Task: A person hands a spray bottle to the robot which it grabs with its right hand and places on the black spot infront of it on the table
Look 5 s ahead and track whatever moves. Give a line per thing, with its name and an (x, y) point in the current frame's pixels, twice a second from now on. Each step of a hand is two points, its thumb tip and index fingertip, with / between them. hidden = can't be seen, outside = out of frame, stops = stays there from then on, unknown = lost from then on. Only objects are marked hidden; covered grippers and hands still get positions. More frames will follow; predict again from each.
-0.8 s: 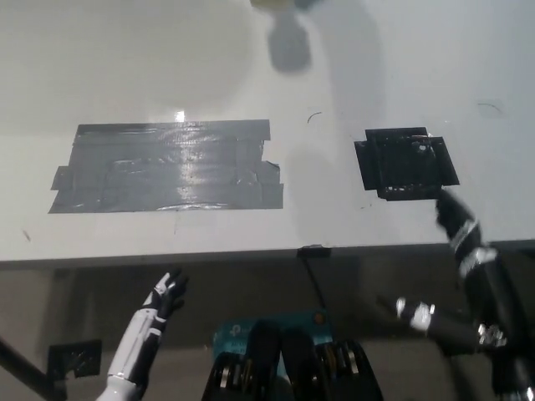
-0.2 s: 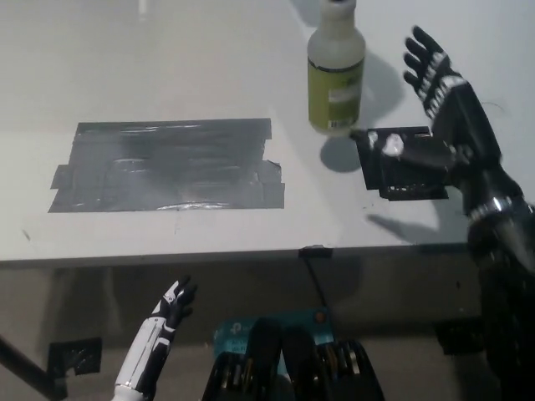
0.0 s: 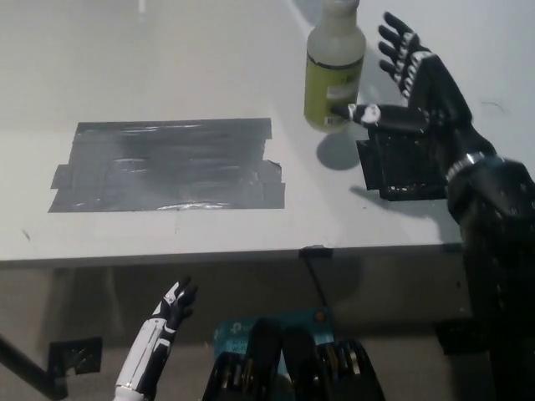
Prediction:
spray bottle with green label: (336, 50) (332, 43) (318, 48) (317, 47) (353, 40) (444, 57) (436, 100) (417, 109) (410, 112) stops
left robot hand: (178, 283)/(189, 277) (176, 278)/(188, 272) (171, 282)/(183, 275) (169, 279)/(181, 272) (163, 279)/(176, 272) (150, 287)/(162, 279) (150, 287)/(162, 280) (150, 285)/(162, 279) stops
right robot hand: (331, 109)/(385, 13) (308, 84)/(354, 16) (273, 89)/(324, 30) (278, 84)/(308, 50) (311, 72)/(344, 46) (399, 85)/(436, 63) (400, 139)/(430, 111) (383, 148)/(412, 119) (381, 178)/(418, 125) (413, 223)/(459, 147) (441, 285)/(493, 188)

